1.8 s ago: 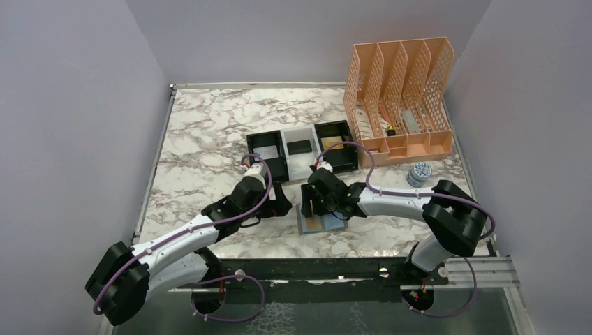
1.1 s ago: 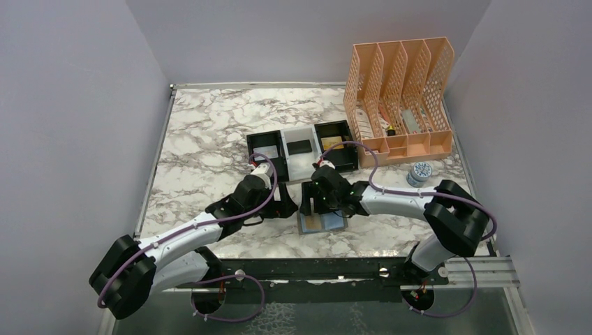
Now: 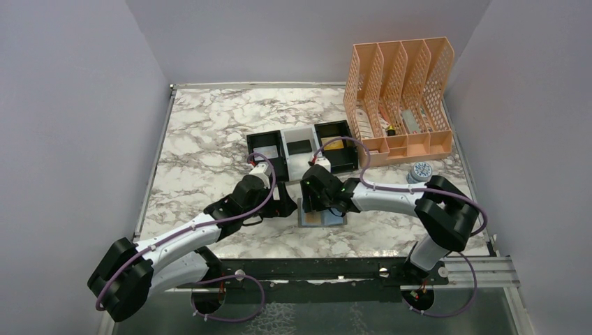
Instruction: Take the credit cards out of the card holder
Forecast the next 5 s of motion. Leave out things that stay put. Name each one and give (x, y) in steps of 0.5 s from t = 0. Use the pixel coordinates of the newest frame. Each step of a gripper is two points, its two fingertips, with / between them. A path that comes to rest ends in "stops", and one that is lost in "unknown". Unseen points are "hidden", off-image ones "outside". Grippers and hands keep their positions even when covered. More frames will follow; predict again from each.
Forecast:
gold credit card with black stripe: (312, 214) (313, 214) (314, 214) hidden hidden hidden hidden hidden (339, 214) stops
robot's left gripper: (276, 205)/(296, 206) (279, 205)/(298, 207) (294, 212)/(310, 216) (308, 213)/(321, 217) (309, 216)/(321, 219) (314, 216)/(321, 218) (317, 214)/(327, 216) (335, 218)/(346, 223) (326, 211)/(339, 216) stops
robot's right gripper: (306, 205)/(320, 202) (307, 204)/(320, 203) (307, 204)/(319, 204) (307, 204)/(319, 204) (308, 204)/(319, 204) (308, 205)/(320, 205) (317, 201)/(335, 202) (334, 192)/(348, 195) (328, 203)/(335, 205) (332, 209)/(340, 210) (340, 207)/(348, 209)

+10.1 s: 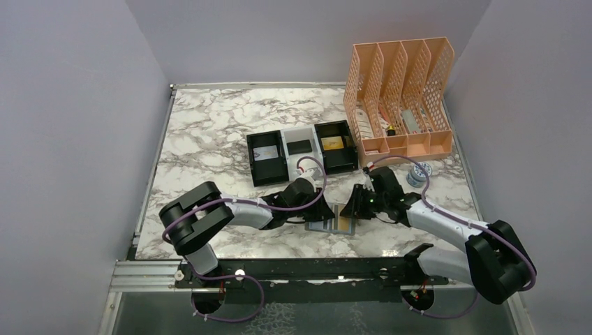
gold credit card with black stripe: (341, 219) (343, 218) (340, 217) (337, 217) (336, 217) (335, 216) (328, 213) (317, 199) (309, 193) (313, 192) (316, 191)
robot's left gripper: (331, 215)/(334, 215) (334, 217)/(337, 217) (334, 216)/(334, 216) (331, 215)/(331, 215) (331, 215)/(331, 215) (335, 216)/(335, 216) (328, 214)/(328, 214) (310, 194)/(310, 194) (306, 193)/(306, 193) (310, 193)/(310, 193) (313, 191)/(313, 191)
robot's right gripper: (341, 214)/(346, 215) (343, 214)/(349, 215) (343, 213)/(349, 214) (343, 213)/(349, 214) (339, 216)/(345, 217) (338, 214)/(343, 216) (342, 208)/(348, 210) (333, 193)/(348, 194) (322, 192)/(328, 190) (320, 195)/(320, 194) (318, 193)/(317, 193)

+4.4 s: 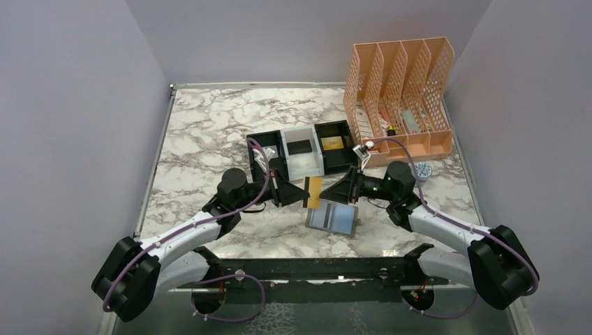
gold credit card with black stripe: (313, 192) (315, 191) (316, 191) (326, 158) (339, 142) (327, 143) hidden hidden hidden (332, 145) (331, 143)
robot's left gripper: (309, 193)/(309, 193) (312, 191)/(312, 191) (313, 191)/(313, 191) (292, 187)/(307, 188) (250, 173)/(276, 175) (234, 174)/(262, 176) stops
robot's right gripper: (320, 195)/(321, 193) (318, 194)/(318, 193) (317, 192)/(317, 192) (326, 162)/(327, 162) (340, 144)/(341, 144) (337, 138)/(338, 137) (334, 138)/(334, 136) (332, 143)/(335, 135) (333, 130)/(336, 127) (331, 154)/(333, 153) (332, 153)/(334, 152)

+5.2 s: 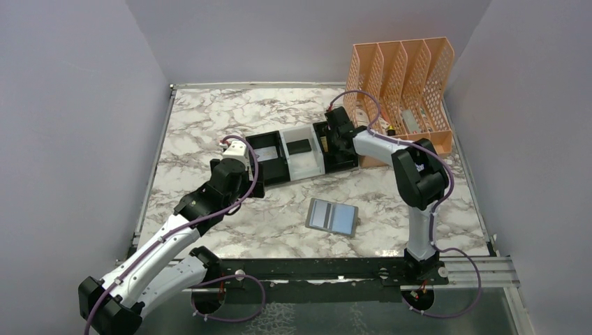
robot's left gripper: (234, 178)/(262, 180) (234, 178)/(263, 181) (236, 180)/(264, 183) (246, 186)/(273, 185) (244, 178)/(270, 175) (275, 183)/(297, 186) (306, 204)/(320, 207) (316, 212)/(321, 213) stops
robot's right gripper: (332, 151)/(333, 151) (328, 147)/(331, 147) (325, 144)/(328, 144) (324, 142)/(327, 141) (322, 147)/(325, 146) (335, 165)/(342, 164) (330, 212)/(335, 213) stops

